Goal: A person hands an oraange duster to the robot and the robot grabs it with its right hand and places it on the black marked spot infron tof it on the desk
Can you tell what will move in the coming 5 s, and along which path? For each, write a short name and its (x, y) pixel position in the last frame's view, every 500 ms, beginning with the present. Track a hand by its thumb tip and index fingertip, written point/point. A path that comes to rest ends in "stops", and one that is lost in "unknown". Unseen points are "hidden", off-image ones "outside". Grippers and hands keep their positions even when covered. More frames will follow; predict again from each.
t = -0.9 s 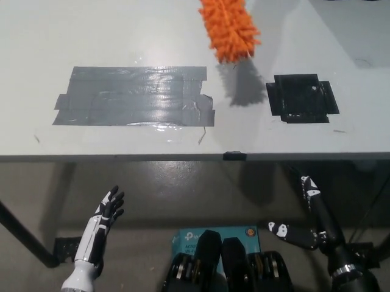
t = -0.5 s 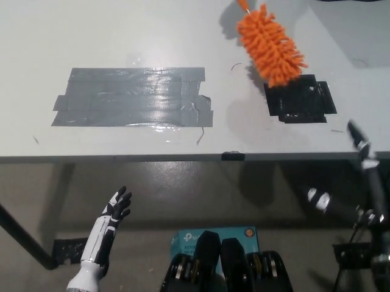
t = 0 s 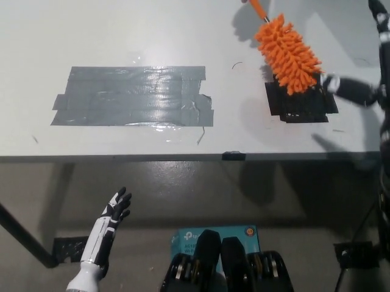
orange duster: (285, 49) (306, 36) (305, 43) (305, 47) (297, 28) (298, 29) (306, 72) (286, 95) stops
left robot hand: (118, 205)/(124, 187) (116, 204)/(124, 186) (116, 202)/(123, 184) (116, 198)/(123, 179) (113, 197)/(121, 178) (111, 195)/(118, 177) (109, 192)/(116, 173) (107, 189)/(114, 170) (107, 186)/(114, 168) (108, 182)/(115, 164) (111, 174)/(117, 156)
right robot hand: (316, 77)/(372, 0) (290, 39)/(337, 0) (283, 65)/(316, 21) (301, 66)/(313, 39) (288, 46)/(300, 19) (291, 50)/(302, 19) (301, 95)/(313, 66) (275, 100)/(283, 60) (284, 76)/(296, 28) (306, 69)/(332, 6) (332, 113)/(355, 30)
human hand: (252, 0)/(244, 1) outside outside (271, 0)/(264, 6) outside outside outside outside outside outside outside

